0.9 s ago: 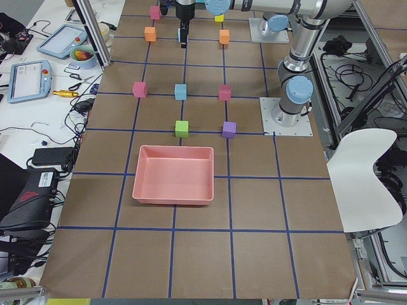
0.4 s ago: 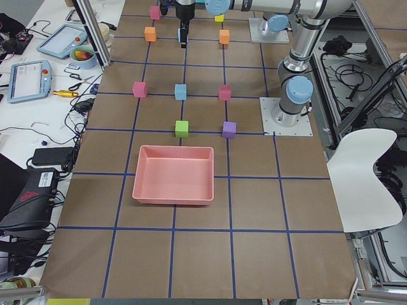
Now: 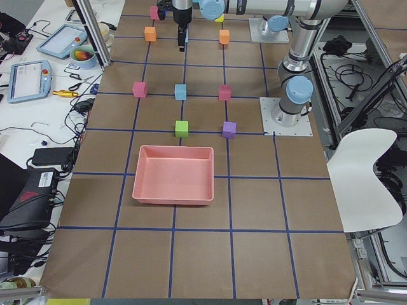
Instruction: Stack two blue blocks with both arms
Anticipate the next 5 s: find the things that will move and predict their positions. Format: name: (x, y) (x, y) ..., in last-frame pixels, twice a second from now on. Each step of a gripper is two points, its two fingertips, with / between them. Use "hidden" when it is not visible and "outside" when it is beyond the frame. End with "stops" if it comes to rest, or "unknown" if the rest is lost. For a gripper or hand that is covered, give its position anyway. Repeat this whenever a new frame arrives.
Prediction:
light blue block: (181, 92) (181, 92) (181, 92) (181, 92) (181, 92) (181, 92) (179, 91) (178, 89) (176, 86) (179, 74) (184, 65)
light blue block: (182, 35) hidden hidden hidden (182, 35) (181, 35) (190, 43) (201, 52) (210, 59) (214, 61) (213, 62)
robot's left gripper: (182, 52)/(184, 40) (175, 72)/(177, 60) (177, 86)/(178, 74) (177, 92)/(179, 81) (177, 96)/(179, 84) (179, 97)/(180, 85) (179, 98)/(180, 88) (177, 96)/(178, 89) (173, 91)/(174, 84) (176, 78)/(177, 71) (182, 70)/(183, 63)
robot's right gripper: outside outside (182, 14)/(183, 5) (179, 28)/(180, 19) (183, 37)/(183, 29) (180, 37)/(180, 32) (180, 37)/(181, 32) (197, 52)/(198, 47) (208, 61)/(209, 57) (211, 63)/(211, 58) (211, 63)/(212, 55)

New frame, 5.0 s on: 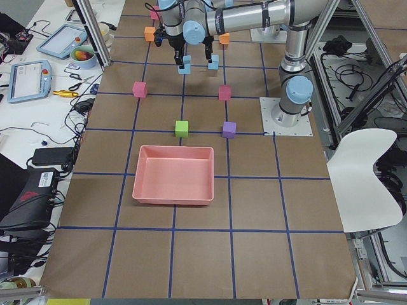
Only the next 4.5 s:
light blue block: (184, 65) (192, 60) (199, 54) (206, 49) (209, 50) (212, 51) (214, 52) stops
robot's left gripper: (182, 70)/(183, 63) (189, 65)/(190, 58) (198, 58)/(199, 52) (204, 53)/(204, 48) (207, 54)/(207, 48) (210, 55)/(210, 50) (212, 57)/(212, 51) (214, 57)/(215, 50) (206, 51)/(208, 41) (190, 49)/(193, 38)
robot's right gripper: (211, 63)/(212, 55) (202, 47)/(204, 38) (189, 19)/(190, 9) outside outside outside stops

